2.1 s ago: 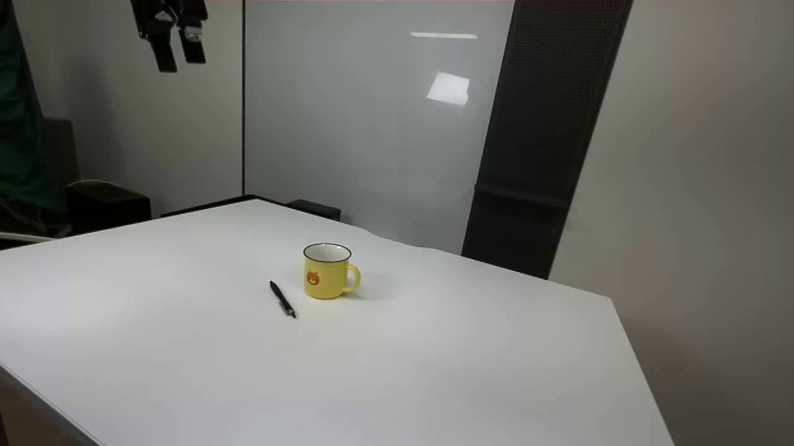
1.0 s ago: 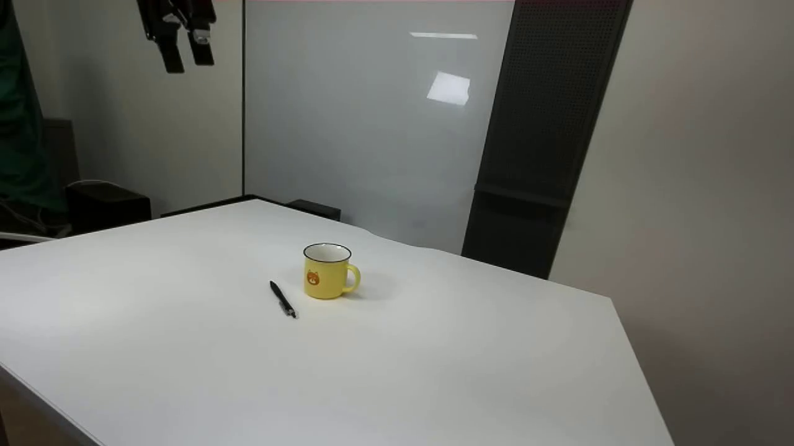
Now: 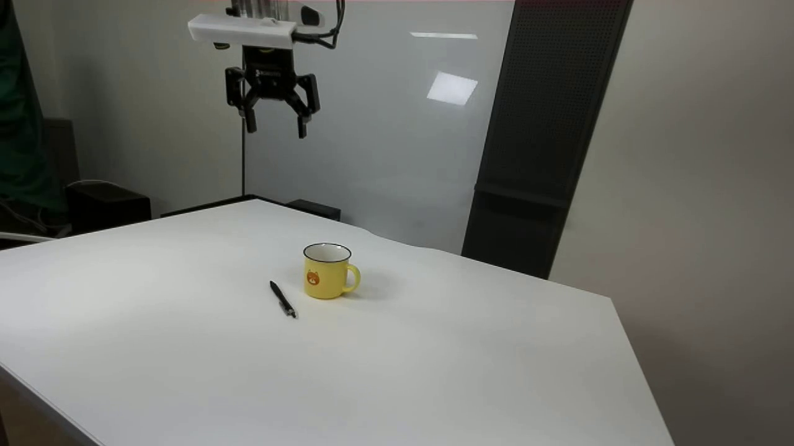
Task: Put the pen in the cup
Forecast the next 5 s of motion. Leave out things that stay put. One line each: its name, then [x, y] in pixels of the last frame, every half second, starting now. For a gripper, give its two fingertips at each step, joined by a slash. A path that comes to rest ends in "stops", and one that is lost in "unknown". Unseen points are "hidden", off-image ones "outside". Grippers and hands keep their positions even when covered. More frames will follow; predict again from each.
gripper: [301, 136]/[255, 131] [304, 148]/[257, 148] [283, 198]/[233, 196] [258, 219]/[205, 215] [303, 225]/[253, 235] [300, 259]/[248, 269] [284, 278]/[234, 285] [299, 279]/[251, 286] [301, 278]/[253, 284] [297, 277]/[250, 283] [283, 301]/[235, 306]

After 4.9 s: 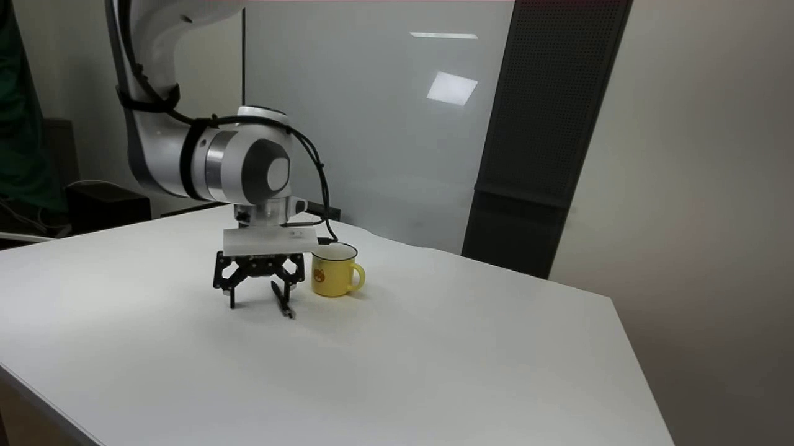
gripper: [284, 300]/[235, 305] [283, 300]/[239, 305] [287, 290]/[270, 293] [284, 290]/[278, 291] [273, 275]/[273, 275] [279, 237]/[262, 239] [282, 251]/[240, 254] [286, 274]/[237, 277] [290, 289]/[242, 292] [286, 297]/[252, 299] [275, 298]/[266, 298]

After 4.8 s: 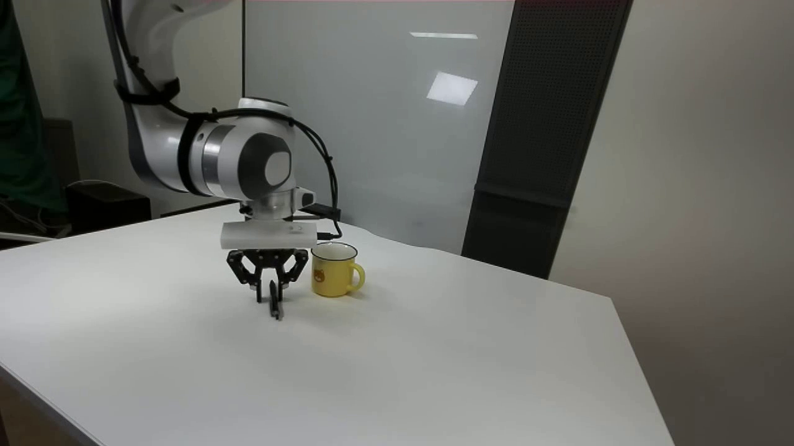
black pen: [274, 300] [271, 299] [283, 256] [293, 218] [303, 181] [305, 207] [290, 302] [286, 331] stops
gripper: [279, 297]/[261, 298] [274, 296]/[268, 297] [290, 258]/[283, 259] [297, 194]/[290, 194] [309, 187]/[302, 186] [311, 215]/[304, 215] [318, 211]/[294, 207] [313, 202]/[270, 196] [301, 207]/[254, 201] [283, 231]/[234, 214] [295, 225]/[254, 208]

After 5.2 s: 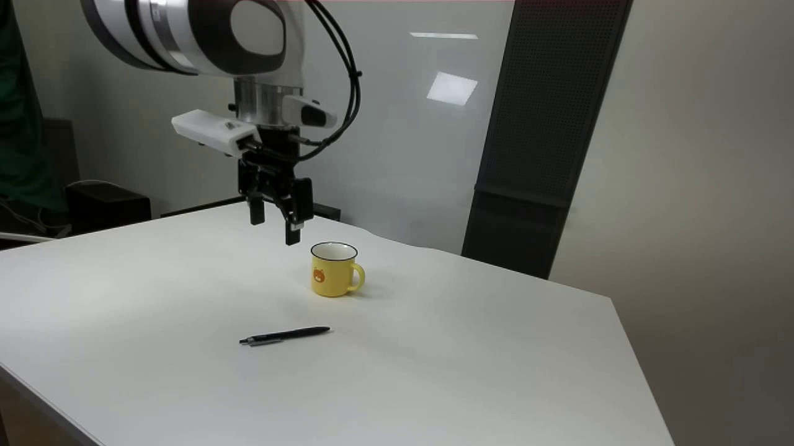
black pen: [285, 334] [285, 334] [285, 334] [285, 334] [285, 334] [285, 334] [285, 334] [285, 334] [281, 326] [273, 297] [269, 238]
gripper: [293, 241]/[260, 223] [293, 254]/[263, 236] [290, 266]/[261, 246] [299, 302]/[273, 279] [290, 324]/[270, 299] [306, 332]/[293, 305] [318, 342]/[309, 314] [318, 338]/[315, 322] [310, 330]/[309, 326] [305, 297]/[303, 293] [304, 236]/[301, 233]

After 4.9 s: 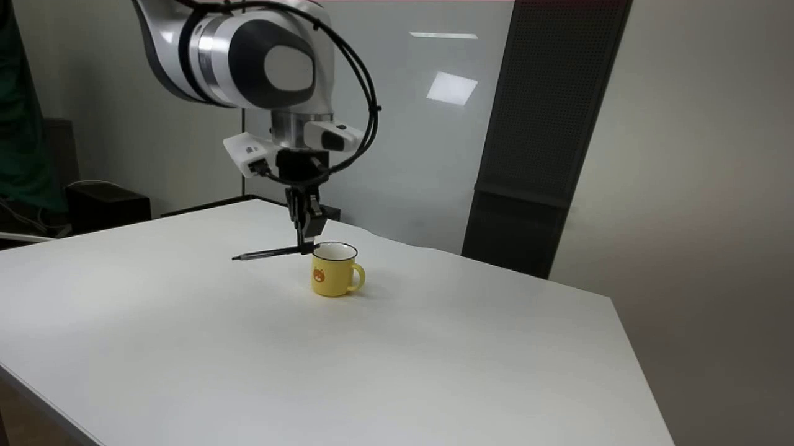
black pen: [275, 253] [251, 198] [252, 187] [248, 193] [267, 197] [279, 191] [294, 194] [305, 198] [313, 209] [319, 223] [313, 230]
gripper: [307, 252]/[305, 248] [285, 203]/[282, 201] [285, 194]/[282, 192] [277, 206]/[274, 204] [298, 213]/[296, 211] [301, 207]/[300, 205] [315, 213]/[314, 211] [326, 216]/[325, 214] [332, 226]/[331, 224] [338, 241]/[337, 240] [331, 249]/[331, 247]

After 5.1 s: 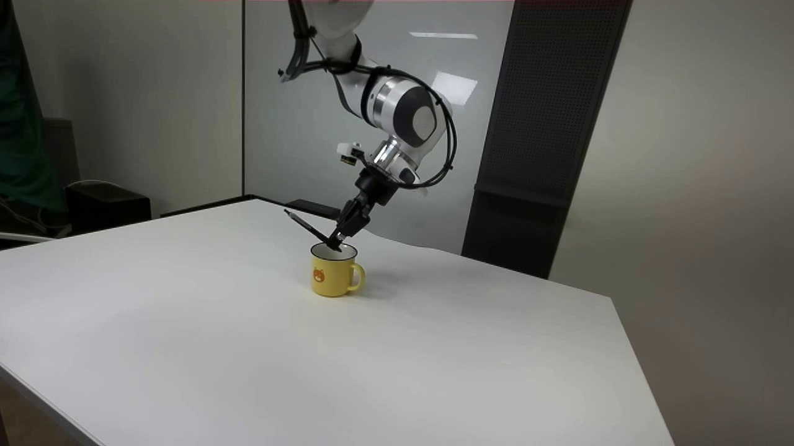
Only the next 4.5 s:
black pen: [313, 230] [287, 275] [272, 301] stops
gripper: [331, 250]/[330, 248] [329, 249]/[327, 243] [338, 245]/[334, 232] [370, 235]/[358, 221] [386, 233]/[362, 224] [331, 252]/[301, 239] [303, 254]/[278, 237] [267, 270]/[255, 244] [297, 294]/[291, 265] [300, 311]/[297, 284]

